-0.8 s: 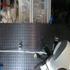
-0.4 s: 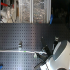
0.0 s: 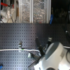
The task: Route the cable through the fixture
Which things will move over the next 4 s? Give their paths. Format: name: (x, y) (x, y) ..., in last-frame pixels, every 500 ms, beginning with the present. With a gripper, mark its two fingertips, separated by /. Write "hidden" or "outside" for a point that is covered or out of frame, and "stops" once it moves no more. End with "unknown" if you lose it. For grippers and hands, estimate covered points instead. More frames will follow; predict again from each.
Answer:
white cable with green mark: (35, 50) (34, 51) (33, 51) (33, 49) (32, 48) (32, 47) (32, 47) (33, 47) (34, 47)
robot's right gripper: (43, 55)/(43, 55) (42, 55)/(42, 55) (41, 54)/(42, 53) (39, 51)/(39, 50) (38, 48)/(39, 48) (38, 49)/(38, 48) (38, 49)/(38, 48) (39, 49)/(40, 48) (42, 49)/(42, 48)

